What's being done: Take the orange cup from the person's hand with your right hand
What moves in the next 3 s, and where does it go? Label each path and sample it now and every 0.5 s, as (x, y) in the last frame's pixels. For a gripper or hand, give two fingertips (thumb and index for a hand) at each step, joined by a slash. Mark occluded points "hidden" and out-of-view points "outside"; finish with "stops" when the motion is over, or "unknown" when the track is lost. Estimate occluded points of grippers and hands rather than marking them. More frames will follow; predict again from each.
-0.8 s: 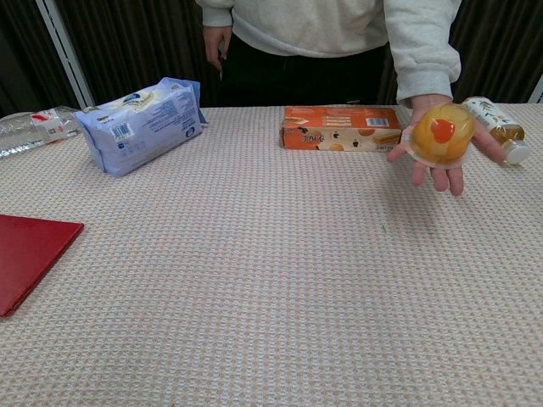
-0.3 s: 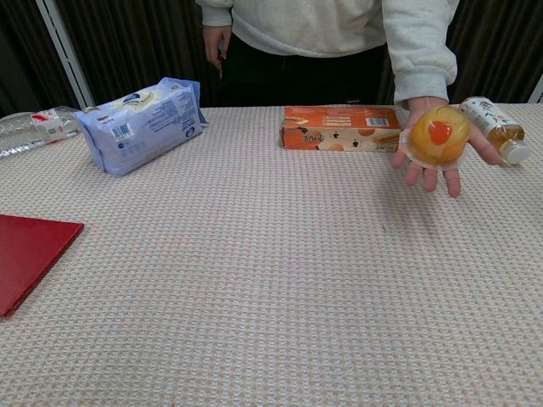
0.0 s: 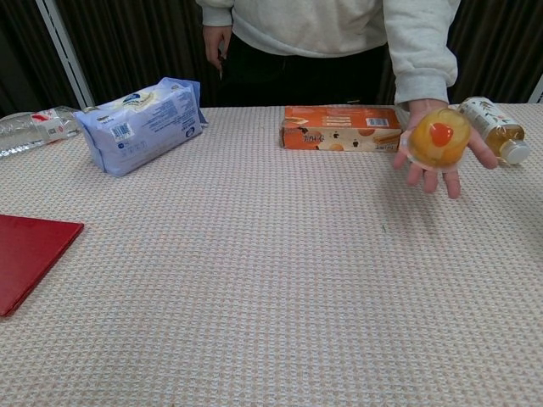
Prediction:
orange jelly cup: (438, 140) (441, 142) (445, 140) (456, 129) (494, 124) (538, 248) (529, 303)
right gripper: outside (499, 143)/(486, 89) (451, 155)/(440, 107) (459, 141)/(449, 97) (496, 136)/(484, 94) outside (541, 284)/(523, 226)
right hand: (494, 165)/(454, 197) (497, 167)/(460, 198) (501, 169)/(466, 196) (494, 170)/(457, 195) (490, 170)/(451, 195) stops

